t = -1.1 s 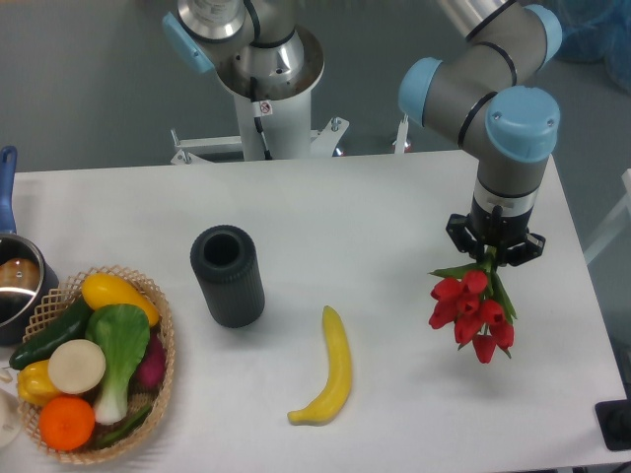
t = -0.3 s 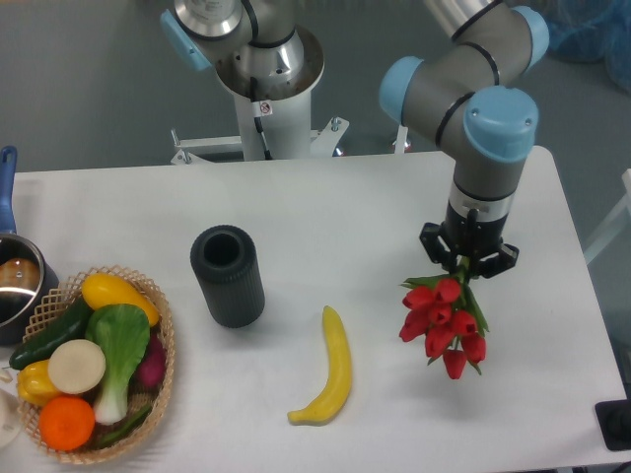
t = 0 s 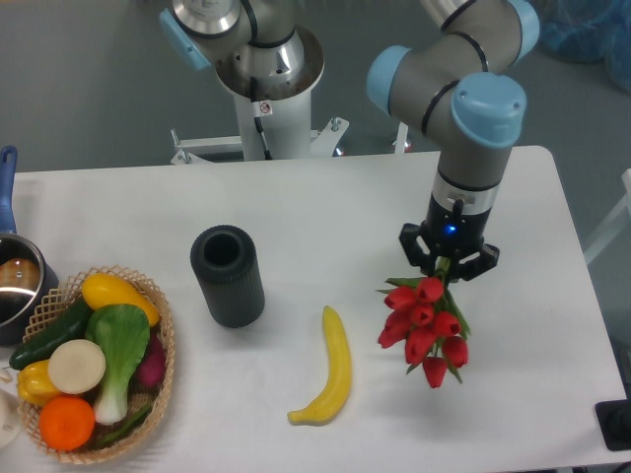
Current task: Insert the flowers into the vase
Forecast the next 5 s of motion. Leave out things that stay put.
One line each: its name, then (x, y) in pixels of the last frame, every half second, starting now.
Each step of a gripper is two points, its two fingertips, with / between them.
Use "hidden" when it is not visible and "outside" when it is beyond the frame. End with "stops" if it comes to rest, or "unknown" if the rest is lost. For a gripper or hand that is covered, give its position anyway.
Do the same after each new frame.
red tulip bouquet: (425, 324) (377, 332) (327, 303) (247, 225) (186, 165) (187, 160) (192, 159) (197, 182) (201, 213) (202, 239) (204, 241)
gripper: (437, 286)/(437, 286) (385, 305)/(385, 305) (338, 292)/(338, 292) (234, 233)/(234, 233) (181, 196)/(181, 196) (180, 196)/(179, 195) (199, 193)/(197, 191) (198, 211)/(195, 209) (213, 246)/(207, 238) (232, 272)/(199, 235) (260, 269)/(217, 226)

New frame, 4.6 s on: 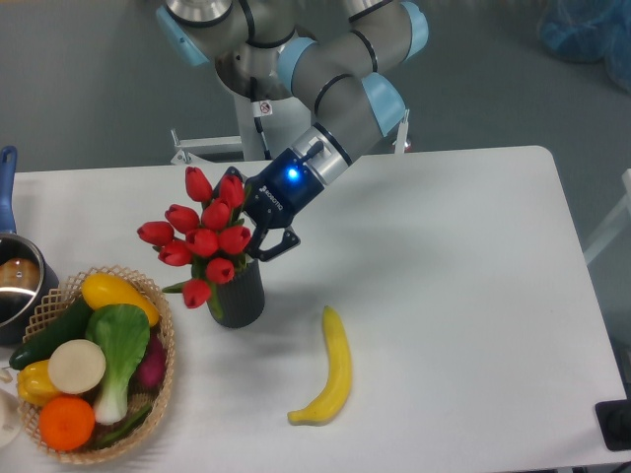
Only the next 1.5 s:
gripper: (236, 273)/(198, 229) (266, 267)/(222, 225) (376, 223)/(321, 202) (452, 212)/(396, 200)

